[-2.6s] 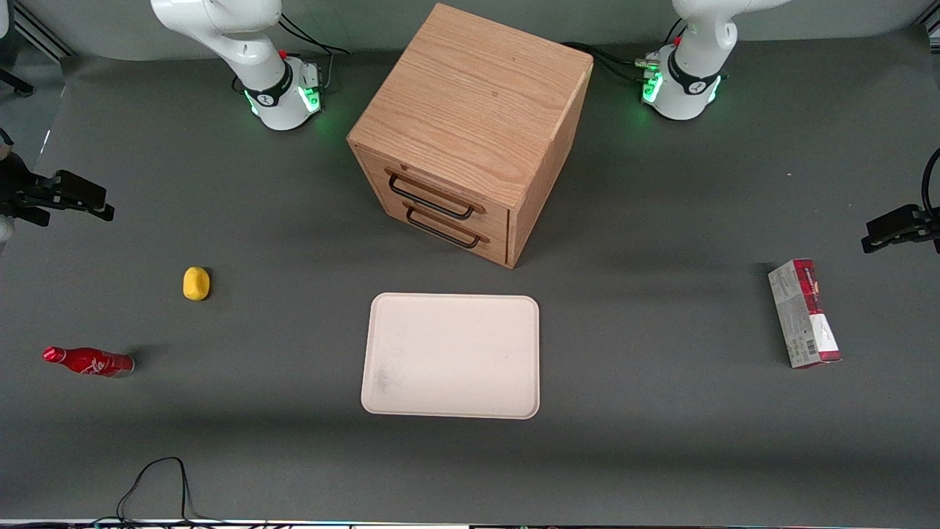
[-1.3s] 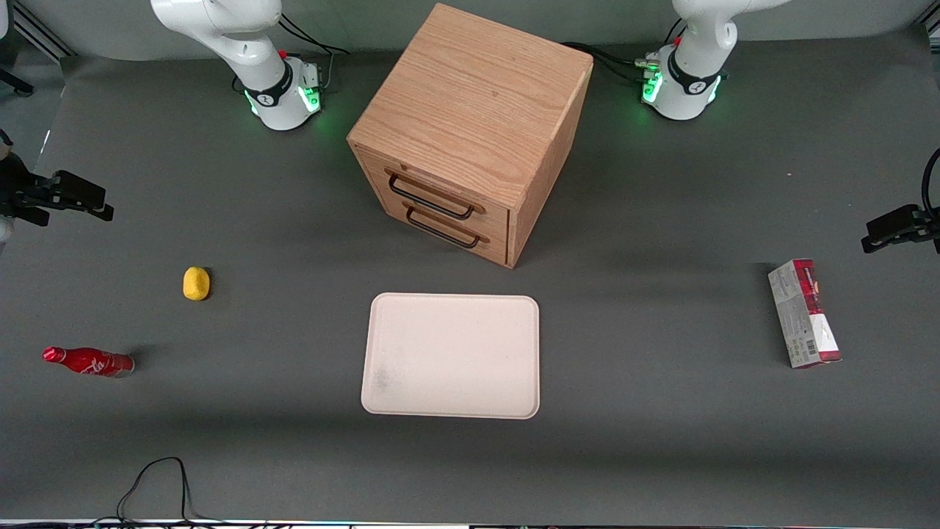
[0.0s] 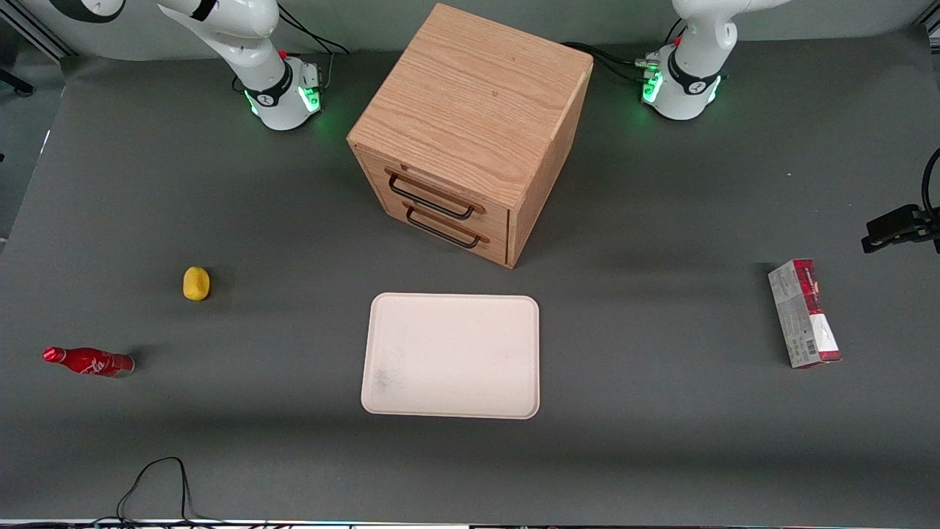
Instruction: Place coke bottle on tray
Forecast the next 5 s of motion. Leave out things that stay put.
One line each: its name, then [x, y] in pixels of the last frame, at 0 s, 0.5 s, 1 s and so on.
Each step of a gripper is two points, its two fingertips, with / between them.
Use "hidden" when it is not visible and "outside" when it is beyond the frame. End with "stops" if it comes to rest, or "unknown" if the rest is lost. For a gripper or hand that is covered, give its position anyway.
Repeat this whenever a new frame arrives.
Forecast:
red coke bottle: [92, 361] [92, 361] [92, 361] [92, 361] [92, 361] [92, 361] [92, 361] [92, 363] [45, 342] [3, 289] [4, 278]
gripper: outside outside outside/[8, 331] outside/[47, 342] [28, 349]/[72, 348] [41, 354]/[84, 353] [60, 357]/[84, 356] [64, 359]/[80, 358] [2, 333]/[21, 331] outside outside

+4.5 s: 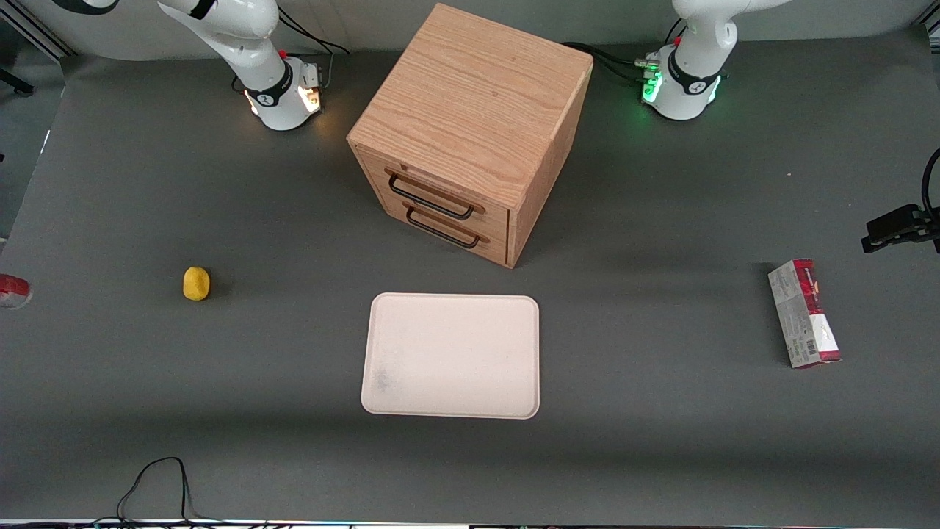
red coke bottle: [3, 289] [4, 278] [156, 278] [307, 278] [342, 294] [366, 356] [379, 366] stops
gripper: outside outside [109, 273]/[134, 267] [279, 262]/[303, 257] [316, 280]/[338, 276] [348, 347]/[366, 343] [363, 361]/[381, 358] [366, 363]/[385, 360] [345, 361]/[391, 352] [283, 312]/[337, 304] [198, 246]/[255, 242]

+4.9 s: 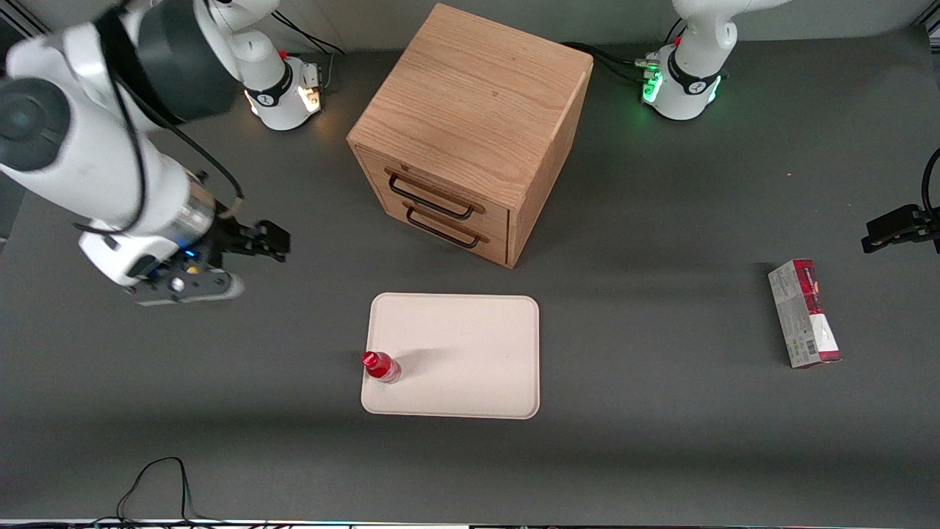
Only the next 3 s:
gripper: [223, 261]/[281, 256] [131, 224]/[186, 222] [71, 226]/[125, 222] [65, 208]/[119, 205] [76, 202]/[131, 197] [68, 202]/[124, 198] [61, 204]/[118, 201]

